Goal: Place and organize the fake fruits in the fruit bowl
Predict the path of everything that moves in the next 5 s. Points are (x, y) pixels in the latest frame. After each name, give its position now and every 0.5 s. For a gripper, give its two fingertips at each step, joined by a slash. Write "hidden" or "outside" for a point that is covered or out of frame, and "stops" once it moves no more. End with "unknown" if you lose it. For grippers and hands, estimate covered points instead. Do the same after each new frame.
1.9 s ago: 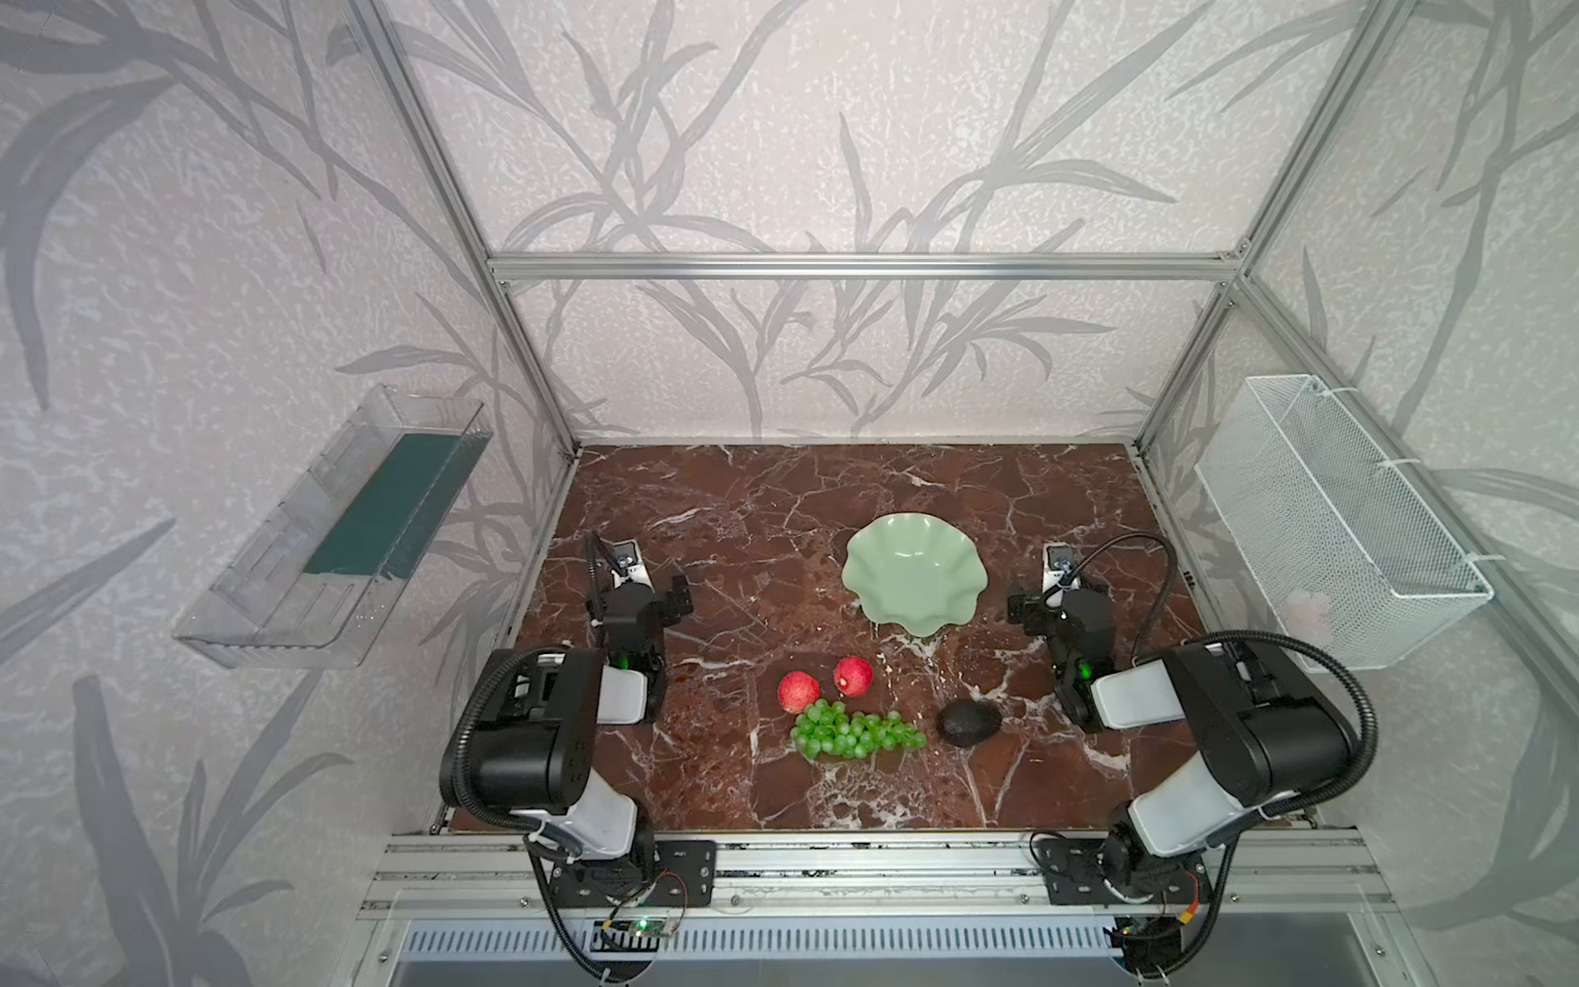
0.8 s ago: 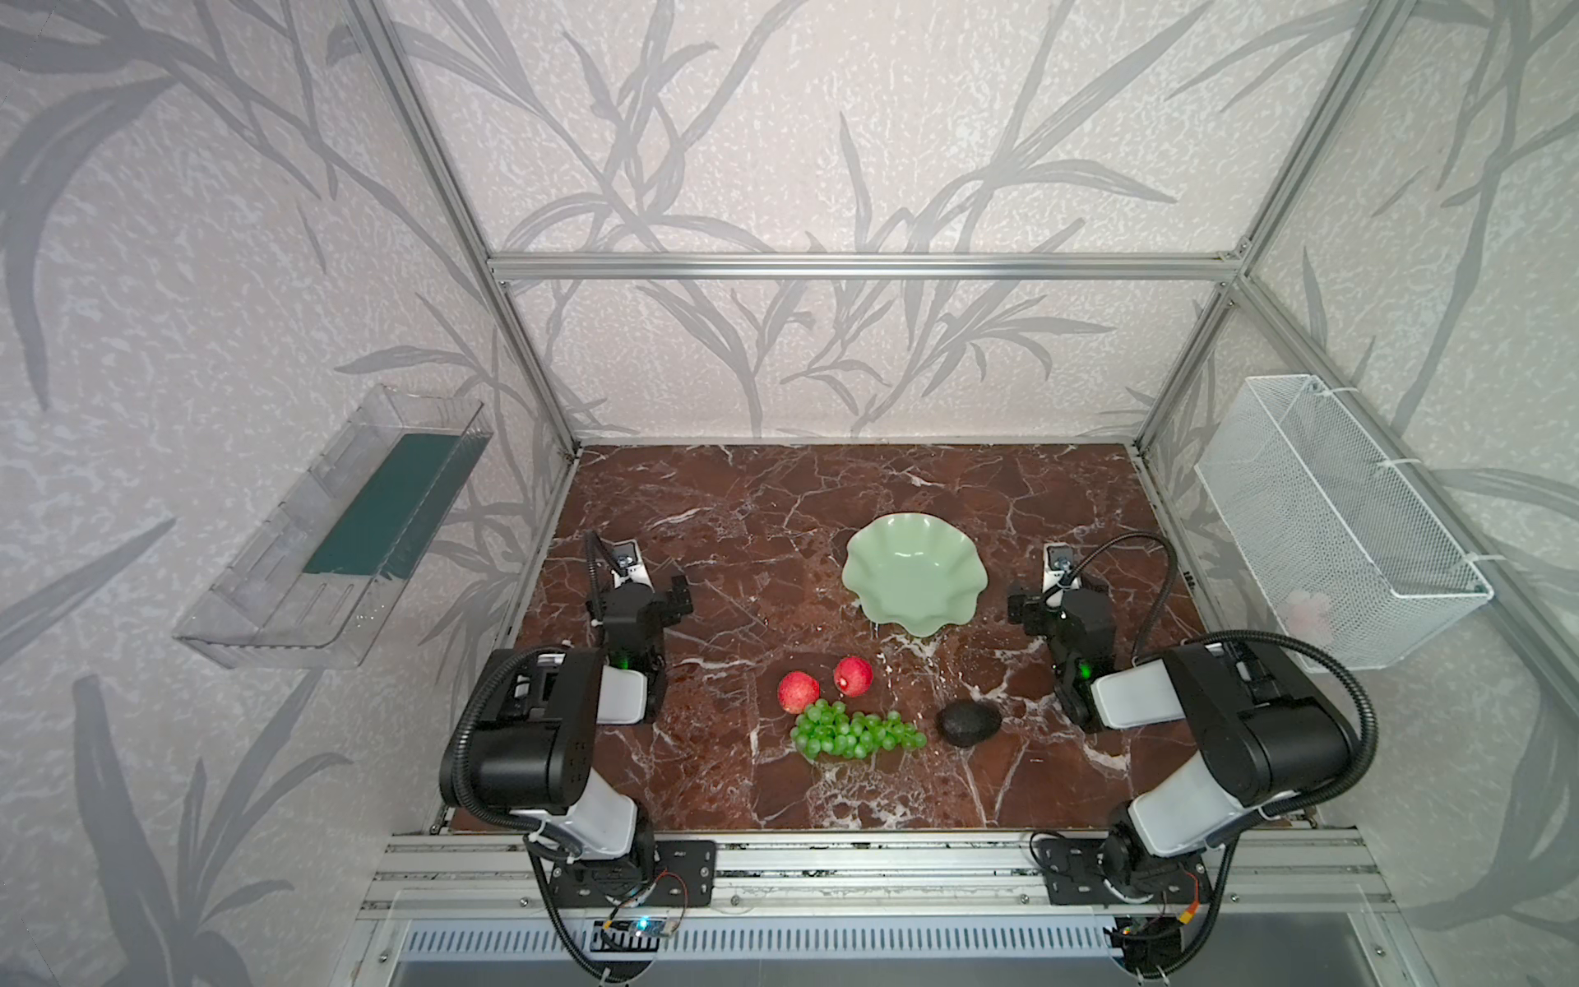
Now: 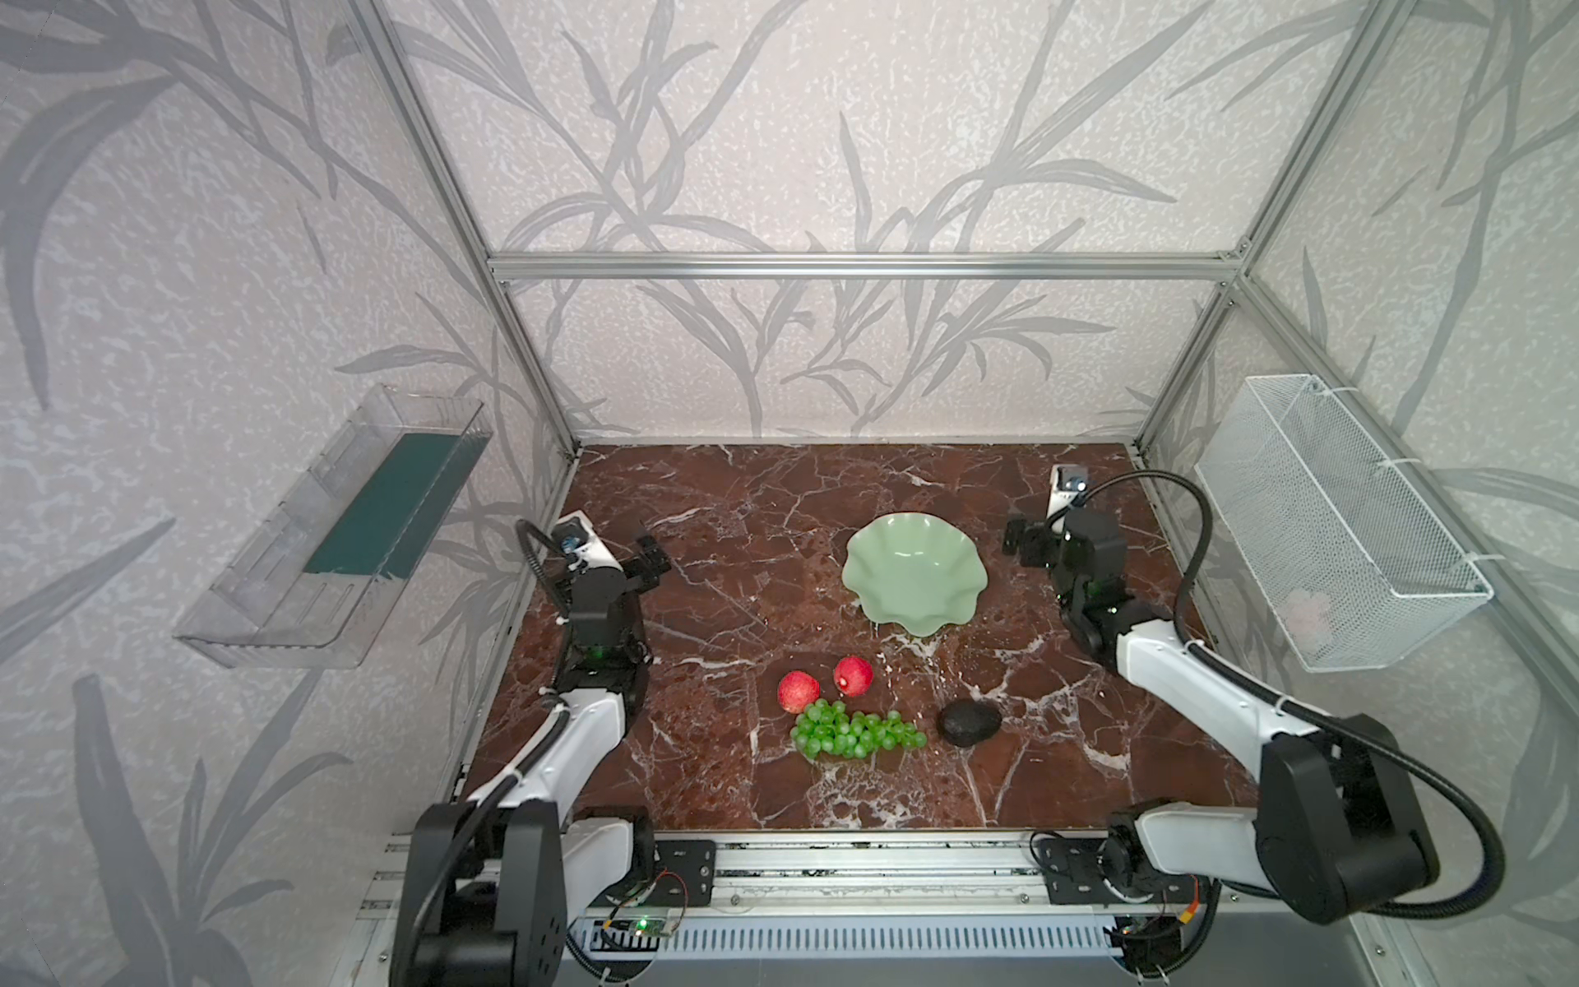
dark avocado: (970, 723) (970, 723) (969, 723) (965, 723) (957, 725) (950, 709) (936, 629) (920, 568) (911, 580) stops
robot's left gripper: (579, 549)/(639, 523) (617, 505)/(661, 478) (617, 552)/(673, 530) (610, 566)/(668, 546) (608, 570)/(667, 549) (606, 571)/(665, 550) (603, 573)/(661, 551) (600, 576)/(658, 554) (598, 577)/(656, 553) (597, 577)/(655, 553) (613, 575)/(668, 555)
robot's right gripper: (1012, 509)/(1075, 510) (938, 626)/(992, 618) (962, 714)/(1024, 721) (941, 713)/(995, 733) (920, 705)/(974, 719) (929, 707)/(963, 711) (930, 617)/(966, 612) (900, 555)/(932, 548) (889, 578)/(917, 570) (881, 576)/(923, 566) (910, 546)/(968, 534)

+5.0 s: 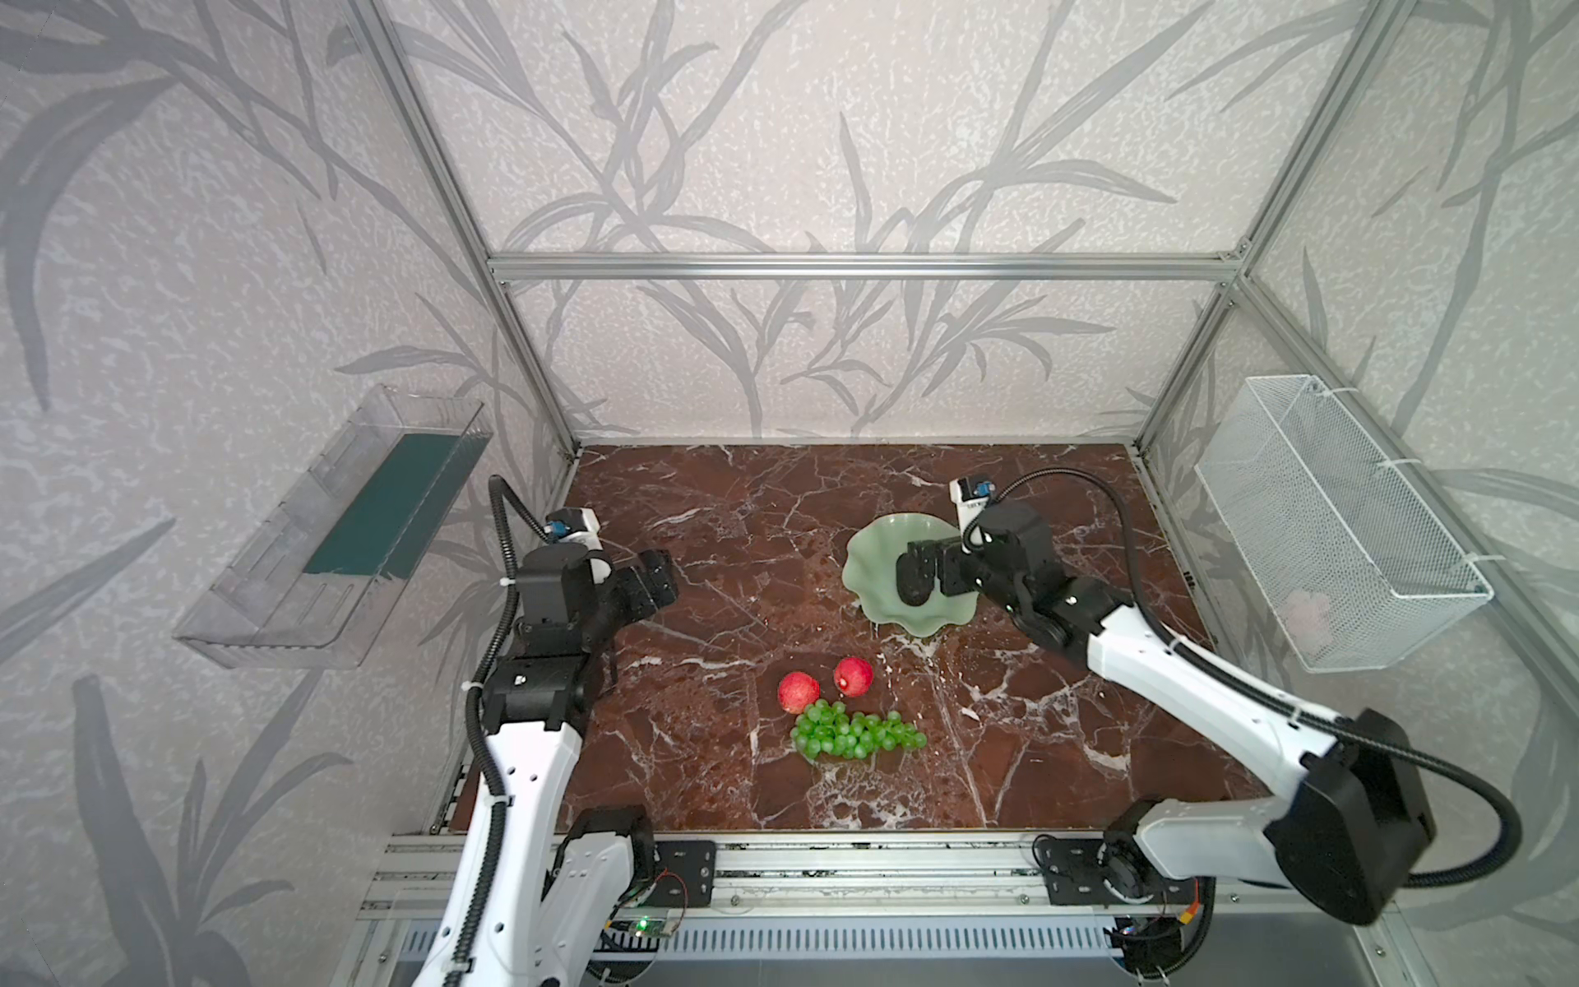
round red fruit: (799, 691) (799, 691) (798, 694) (790, 696) (788, 683) (817, 609) (849, 558) (869, 565) (879, 575) stops
robot's left gripper: (613, 575)/(668, 555) (728, 616)/(777, 614) (766, 669)/(815, 670) (781, 682)/(816, 682) (778, 673)/(806, 673) (808, 578)/(836, 580) (853, 536)/(878, 538) (867, 549)/(891, 549) (876, 551)/(907, 551) (858, 526)/(898, 526) (686, 528)/(751, 524)
robot's right gripper: (910, 546)/(968, 534) (943, 613)/(1000, 597) (951, 627)/(1009, 614) (953, 633)/(1011, 621) (953, 636)/(1011, 624) (952, 634)/(1010, 623) (958, 634)/(1017, 625) (963, 635)/(1022, 626) (967, 635)/(1027, 627) (973, 629)/(1033, 621) (883, 668)/(938, 648)

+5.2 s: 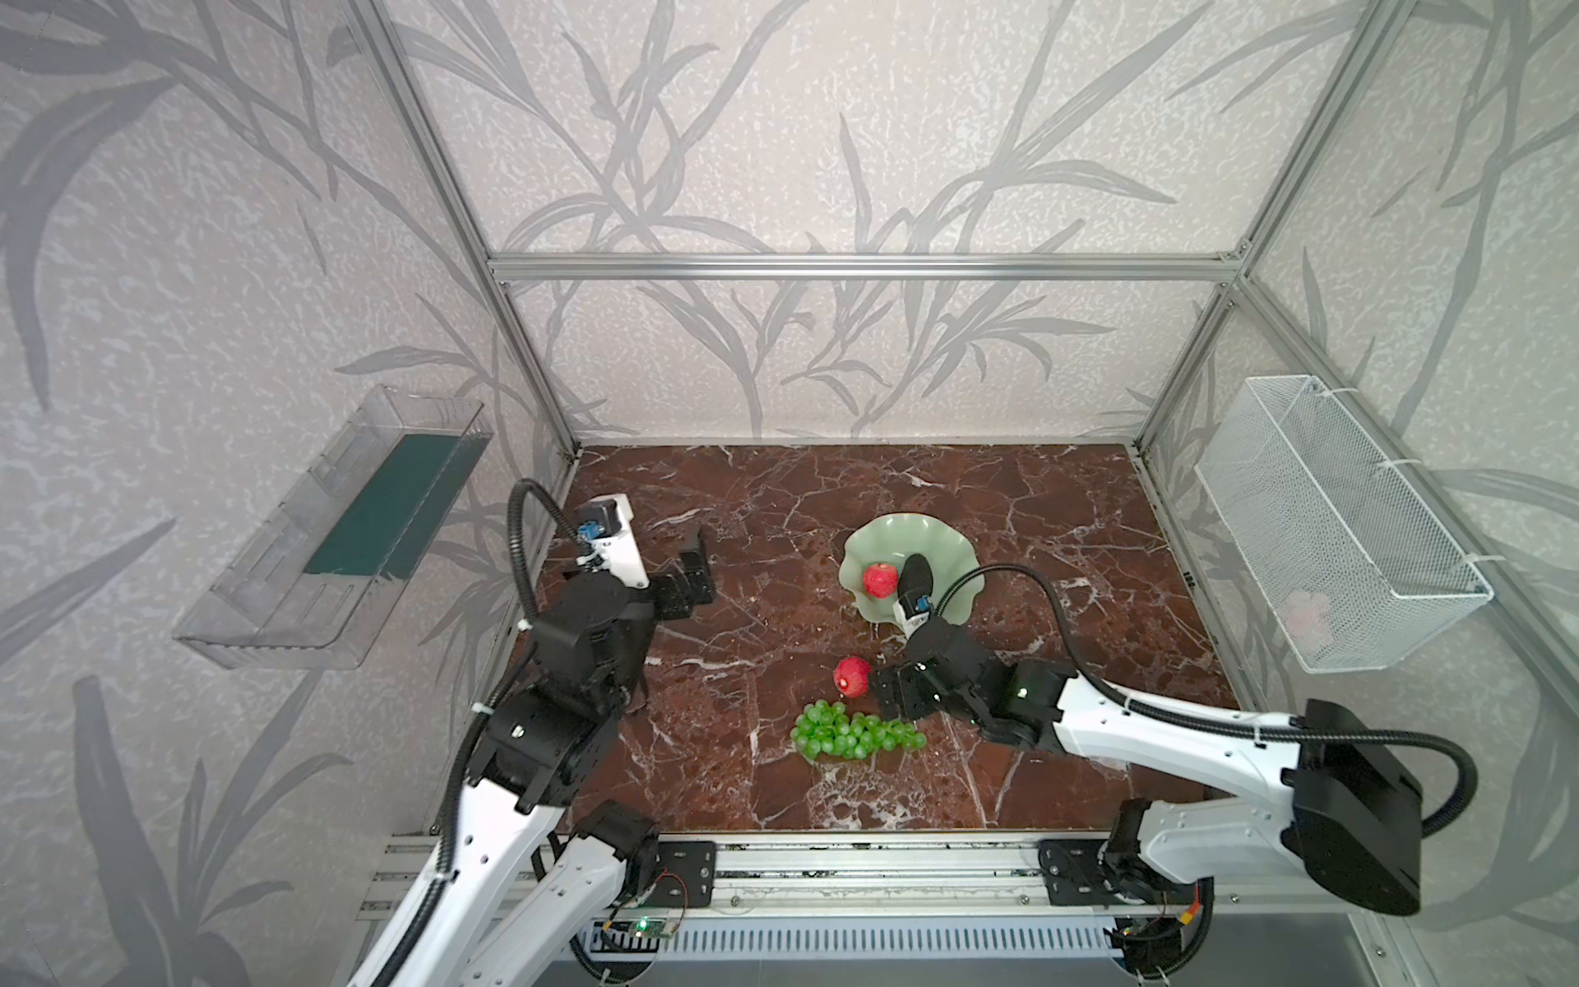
round red fruit: (854, 676) hidden hidden (866, 639) (931, 592) hidden hidden hidden (950, 579) stops
robot's left gripper: (628, 536)/(703, 530) (590, 562)/(670, 554) stops
robot's right gripper: (869, 677)/(921, 659) (836, 671)/(878, 658) (839, 680)/(868, 672) (840, 661)/(866, 654) (925, 580)/(951, 577) (943, 576)/(968, 574) (940, 565)/(965, 564) (930, 563)/(967, 560) (930, 557)/(979, 545) (856, 696)/(882, 643) (829, 748)/(853, 693)

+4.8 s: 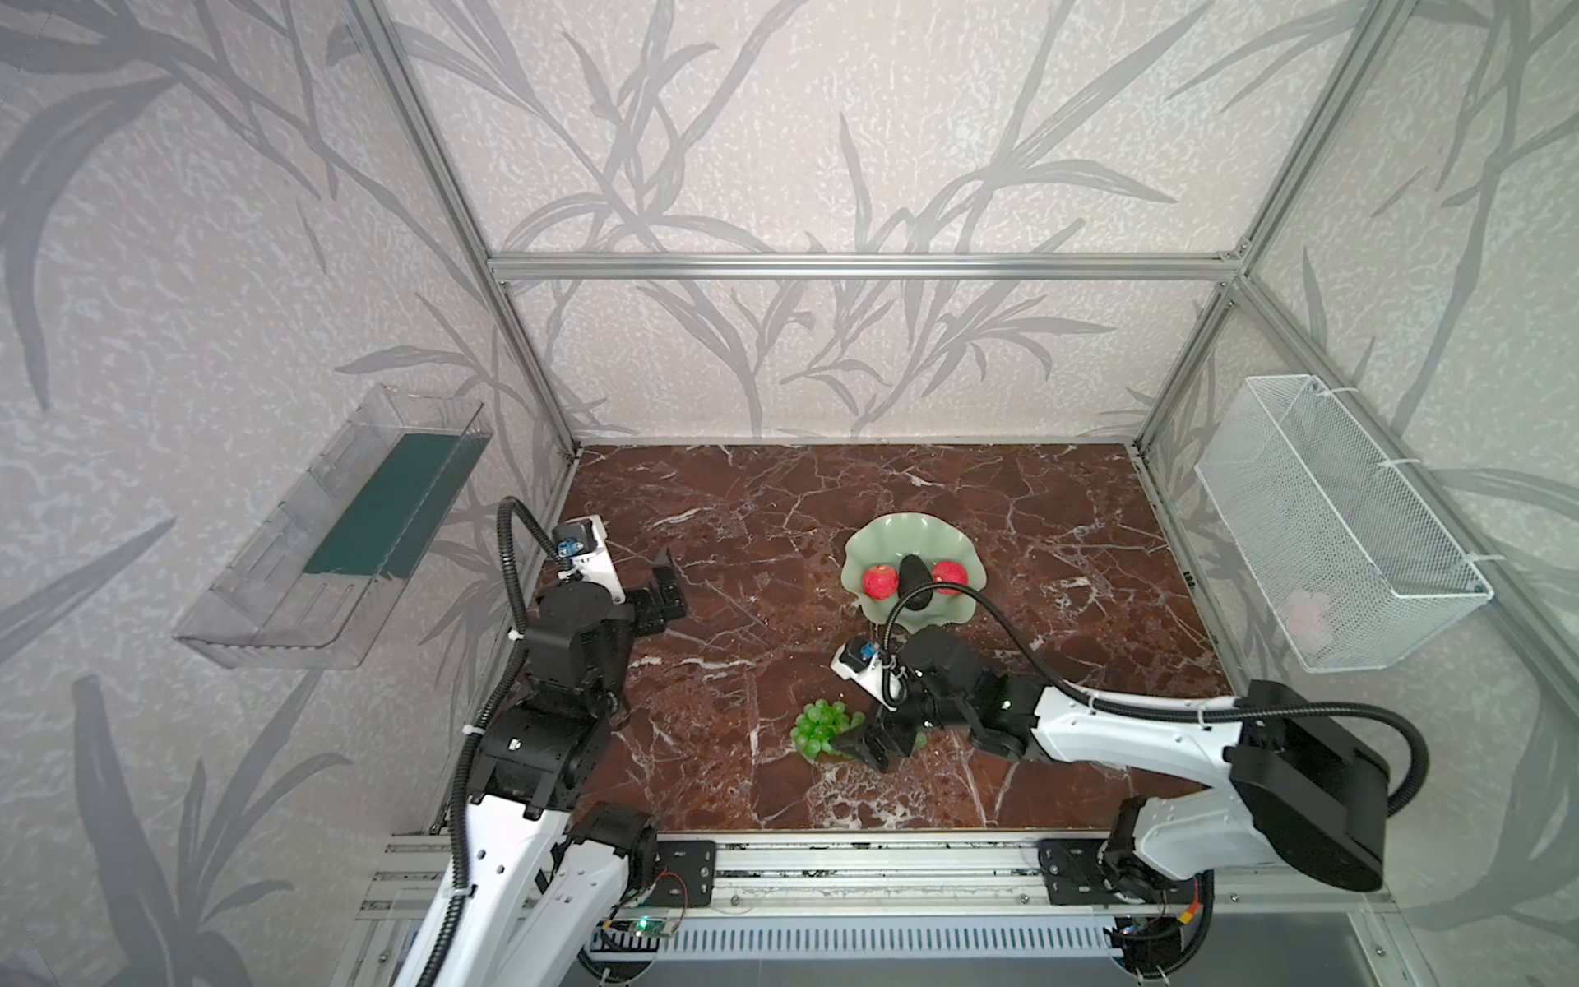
bunch of green grapes: (854, 730) (852, 728) (849, 726) (838, 715) (857, 658) (918, 576) (907, 563) stops
robot's right gripper: (832, 741)/(855, 685) (826, 755)/(850, 703) (825, 743)/(840, 711) (822, 726)/(833, 706) (840, 674)/(853, 656) (906, 568)/(926, 559) (894, 553)/(913, 547) (883, 562)/(920, 552) (887, 539)/(934, 524) (949, 606)/(1003, 588) (1027, 574)/(1089, 570)

